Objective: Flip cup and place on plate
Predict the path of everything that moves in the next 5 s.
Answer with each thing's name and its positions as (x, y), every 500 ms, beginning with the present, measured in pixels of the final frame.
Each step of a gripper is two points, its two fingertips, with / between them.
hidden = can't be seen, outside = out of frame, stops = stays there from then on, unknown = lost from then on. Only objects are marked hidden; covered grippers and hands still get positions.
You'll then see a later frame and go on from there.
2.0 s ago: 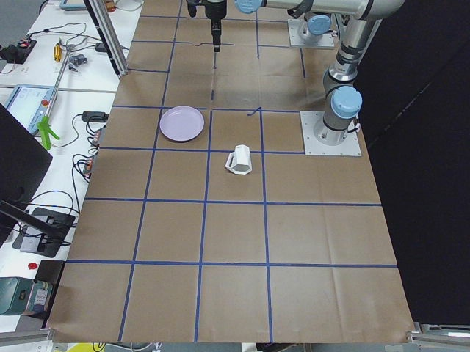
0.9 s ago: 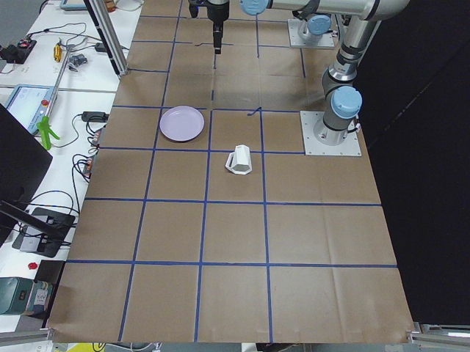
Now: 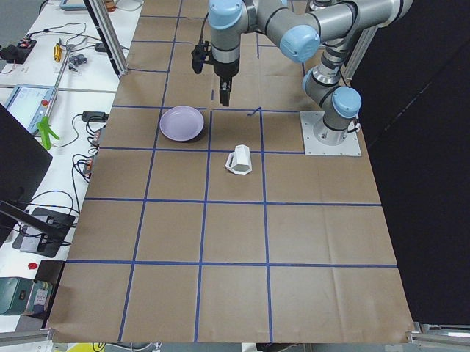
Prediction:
black robot gripper: (225, 106)/(224, 100) (233, 136)/(231, 129) (240, 167)/(238, 158) (243, 170)/(243, 160) (245, 169)/(247, 159) (246, 167)/(249, 157) (246, 165)/(250, 156) (244, 164)/(247, 157) (242, 162)/(244, 157) (241, 159)/(241, 157) (240, 151)/(240, 148)

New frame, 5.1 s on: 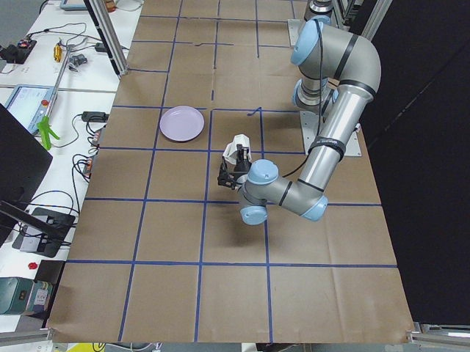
white faceted cup: (238, 150) (222, 129) (207, 109) (193, 93) (185, 99) (180, 105) (183, 111) stops
black robot gripper: (239, 148)/(240, 145) (224, 125)/(224, 122) (208, 101)/(209, 99) (194, 82)/(194, 80) (187, 89)/(187, 87) (183, 96)/(183, 94) (183, 102)/(184, 98) (182, 100)/(188, 92) (190, 86)/(195, 78) (201, 69)/(204, 62) (214, 50)/(214, 45)

